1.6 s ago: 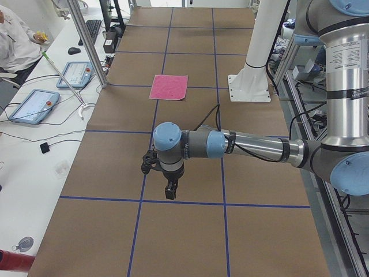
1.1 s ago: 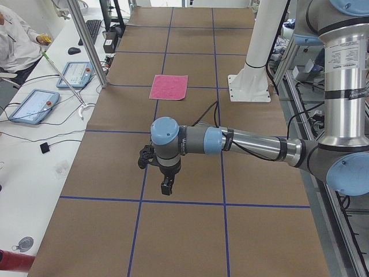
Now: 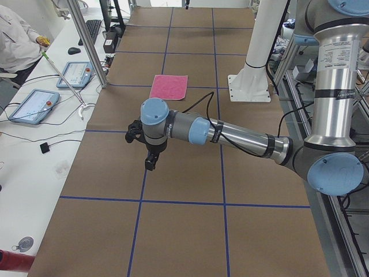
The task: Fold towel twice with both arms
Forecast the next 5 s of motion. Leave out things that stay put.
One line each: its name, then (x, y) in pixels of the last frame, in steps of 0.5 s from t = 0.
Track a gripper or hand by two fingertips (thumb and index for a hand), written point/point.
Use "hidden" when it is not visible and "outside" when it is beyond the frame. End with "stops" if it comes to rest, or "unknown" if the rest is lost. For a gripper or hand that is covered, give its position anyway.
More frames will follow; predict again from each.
hand of seated person on the left: outside outside outside outside outside outside (27, 29)/(30, 31) (30, 34)/(33, 36) (33, 38)/(36, 40) stops
robot's left gripper: (153, 169)/(162, 151) (156, 147)/(162, 130) (164, 127)/(164, 111) (168, 113)/(166, 98) (174, 104)/(170, 91) (176, 101)/(171, 88) (179, 100)/(174, 88) (180, 101)/(176, 90) (180, 99)/(177, 91) (183, 99)/(180, 92) (183, 99)/(181, 94)
robot's right gripper: (188, 9)/(187, 5) (182, 19)/(183, 16) (178, 30)/(181, 28) (176, 42)/(182, 41) (177, 52)/(185, 52) (178, 59)/(187, 59) (180, 62)/(188, 63) stops

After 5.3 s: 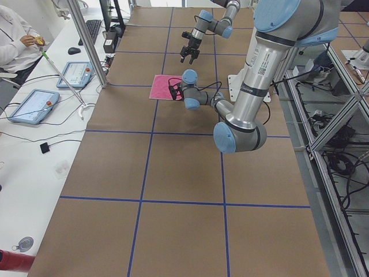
hand of seated person on the left: (35, 39)/(38, 41) (34, 39)/(37, 41) (35, 38)/(38, 40) (29, 33)/(32, 35) (20, 25)/(21, 25) (10, 17)/(9, 16) (4, 12)/(2, 11) (8, 18)/(6, 18) (12, 23)/(10, 25) outside outside
robot's left gripper: (183, 98)/(182, 96) (182, 96)/(182, 96) (182, 95)/(182, 95) (182, 95)/(182, 95) (182, 95)/(182, 95) (182, 95)/(182, 95) (182, 95)/(182, 95) (182, 95)/(182, 95) (182, 95)/(182, 95) (183, 95)/(182, 95) (184, 91)/(184, 91)
robot's right gripper: (182, 63)/(190, 64) (183, 64)/(191, 65) (190, 71)/(197, 70) (188, 74)/(194, 73) (186, 75)/(190, 74) (184, 76)/(189, 75) (184, 76)/(188, 75) (185, 76)/(188, 76) (185, 77)/(188, 76) (187, 76)/(187, 76) (188, 71)/(188, 71)

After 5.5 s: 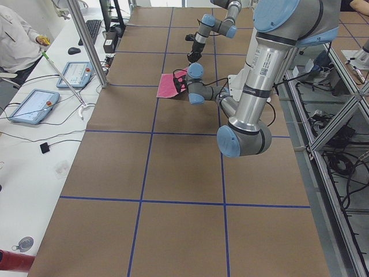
robot's left gripper: (187, 88)/(187, 88) (187, 89)/(187, 89) (184, 89)/(184, 89) (177, 86)/(177, 86) (171, 86)/(171, 86) (170, 87)/(170, 87) (168, 89)/(168, 89) (166, 88)/(166, 88) (165, 89)/(165, 89) (165, 90)/(165, 90) (163, 93)/(162, 91)
robot's right gripper: (190, 67)/(190, 67) (189, 67)/(189, 67) (186, 66)/(186, 66) (182, 65)/(182, 65) (178, 64)/(178, 64) (175, 65)/(175, 65) (173, 65)/(174, 65) (173, 65)/(173, 65) (171, 68)/(171, 68) stops

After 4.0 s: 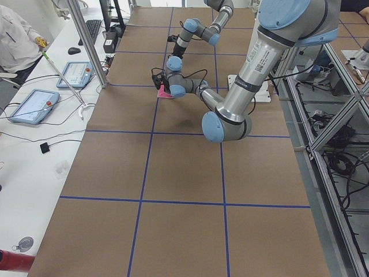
hand of seated person on the left: outside outside outside (32, 35)/(35, 37) (33, 36)/(37, 39) (28, 32)/(31, 34) (20, 24)/(20, 24) (11, 16)/(9, 15) (6, 14)/(4, 11) (5, 14)/(3, 12) (6, 16)/(4, 15)
robot's left gripper: (165, 89)/(165, 89) (165, 90)/(165, 90) (163, 92)/(163, 91) (161, 94)/(157, 87) (163, 94)/(159, 83) (165, 94)/(162, 81) (165, 99)/(163, 86) (166, 107)/(166, 94) (166, 108)/(166, 95) (162, 102)/(162, 89) (159, 100)/(159, 87)
robot's right gripper: (171, 68)/(171, 68) (171, 68)/(171, 68) (169, 67)/(169, 67) (163, 65)/(170, 64) (164, 66)/(172, 63) (168, 66)/(174, 62) (172, 67)/(175, 64) (171, 70)/(173, 68) (166, 69)/(169, 67) (161, 58)/(164, 55) (161, 47)/(162, 43)

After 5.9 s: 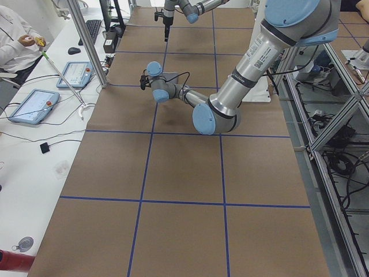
robot's left gripper: (160, 99)/(161, 86) (162, 98)/(163, 87) (164, 97)/(164, 89) (164, 98)/(164, 90) stops

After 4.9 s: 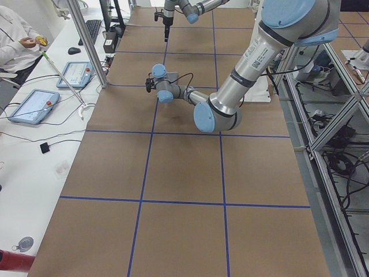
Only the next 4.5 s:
robot's left gripper: (166, 98)/(166, 92) (166, 97)/(166, 94) (166, 96)/(166, 94) (166, 95)/(166, 93) (166, 98)/(165, 87) (170, 100)/(168, 89) (168, 97)/(163, 88) (170, 99)/(164, 90) (174, 98)/(168, 89) (174, 97)/(169, 91)

